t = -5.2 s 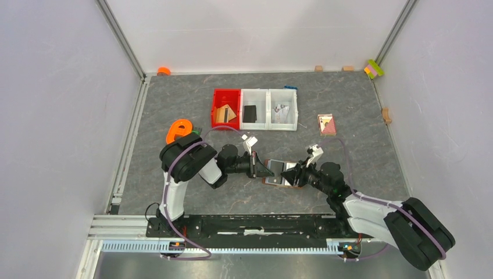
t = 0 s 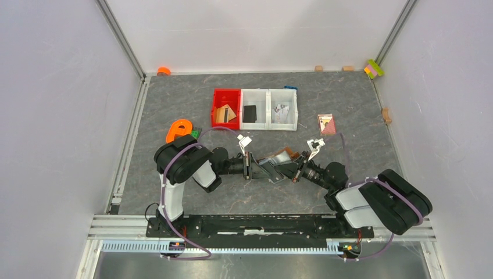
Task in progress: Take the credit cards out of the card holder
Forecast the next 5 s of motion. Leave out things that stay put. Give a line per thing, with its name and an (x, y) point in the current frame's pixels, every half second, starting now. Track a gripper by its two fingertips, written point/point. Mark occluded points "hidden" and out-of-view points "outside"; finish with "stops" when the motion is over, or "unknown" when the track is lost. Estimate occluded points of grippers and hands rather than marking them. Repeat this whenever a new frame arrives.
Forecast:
brown card holder with cards: (277, 165) (277, 165) (276, 164) (276, 165) (275, 167) (275, 171) (275, 176) (276, 181) (277, 186) (280, 190) (278, 184)
robot's left gripper: (271, 175)/(272, 175) (270, 177)/(270, 177) (267, 175)/(267, 175) (266, 175)/(266, 175) (267, 176)/(267, 176) (267, 181)/(267, 181) (267, 184)/(267, 184) (269, 185)/(269, 185) (271, 182)/(272, 182) (272, 180)/(272, 180) (269, 177)/(269, 177)
robot's right gripper: (273, 166)/(273, 166) (274, 168)/(275, 167) (275, 170)/(276, 169) (278, 172)/(279, 171) (279, 173)/(280, 172) (277, 179)/(278, 178) (275, 185)/(276, 184) (273, 189)/(276, 187) (270, 186)/(270, 186) (272, 176)/(273, 175) (270, 172)/(274, 170)

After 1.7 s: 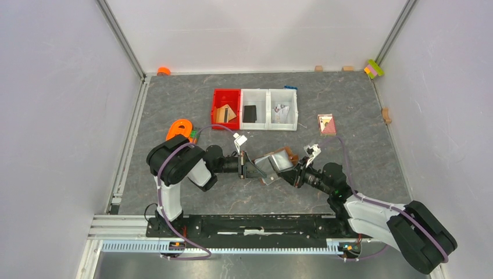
brown card holder with cards: (276, 165) (275, 168) (275, 173) (276, 178) (276, 183) (279, 187) (278, 187) (277, 182) (274, 177) (271, 162) (269, 147)
robot's left gripper: (266, 176)/(266, 176) (267, 178)/(267, 178) (267, 181)/(267, 181) (267, 184)/(267, 184) (270, 183)/(271, 183) (272, 183)/(272, 183) (269, 179)/(269, 179) (268, 175)/(268, 175) (264, 170)/(264, 170) (259, 161)/(259, 161) (258, 144)/(258, 144)
robot's right gripper: (278, 172)/(280, 172) (278, 175)/(279, 174) (276, 181)/(277, 180) (275, 186)/(277, 184) (272, 190)/(273, 189) (271, 179)/(271, 179) (272, 175)/(276, 172) (269, 171)/(272, 169) (274, 170)/(278, 170) (277, 174)/(284, 173) (274, 162)/(282, 160)

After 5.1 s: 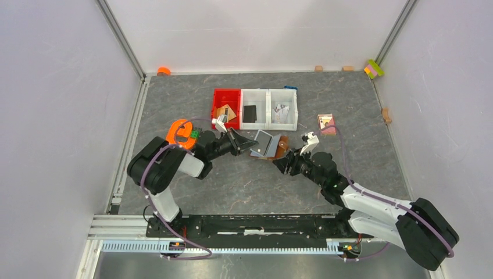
brown card holder with cards: (269, 146) (265, 135) (260, 128) (260, 137) (263, 138) (267, 139) (268, 138) (270, 136) stops
robot's left gripper: (258, 143)/(258, 143) (258, 119)/(258, 119) (255, 127)/(255, 127) (256, 136)/(256, 136) (257, 135)/(257, 135) (260, 136)/(260, 136) (261, 134)/(261, 134) (261, 132)/(261, 132) (261, 132)/(261, 132) (261, 130)/(261, 130) (263, 128)/(263, 128)
robot's right gripper: (274, 160)/(282, 158) (277, 136)/(286, 134) (270, 131)/(278, 127) (253, 142)/(258, 138) (268, 140)/(274, 138) (268, 140)/(271, 139) stops

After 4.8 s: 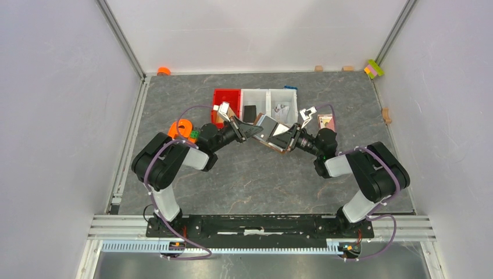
robot's left gripper: (263, 128)/(263, 128) (266, 132)/(266, 132) (266, 133)/(266, 133) (267, 133)/(267, 133) (267, 133)/(267, 133) (269, 135)/(270, 135) (270, 136)/(270, 136) (270, 136)/(271, 136) (269, 143)/(270, 143) (268, 146)/(268, 146) (268, 148)/(268, 148)

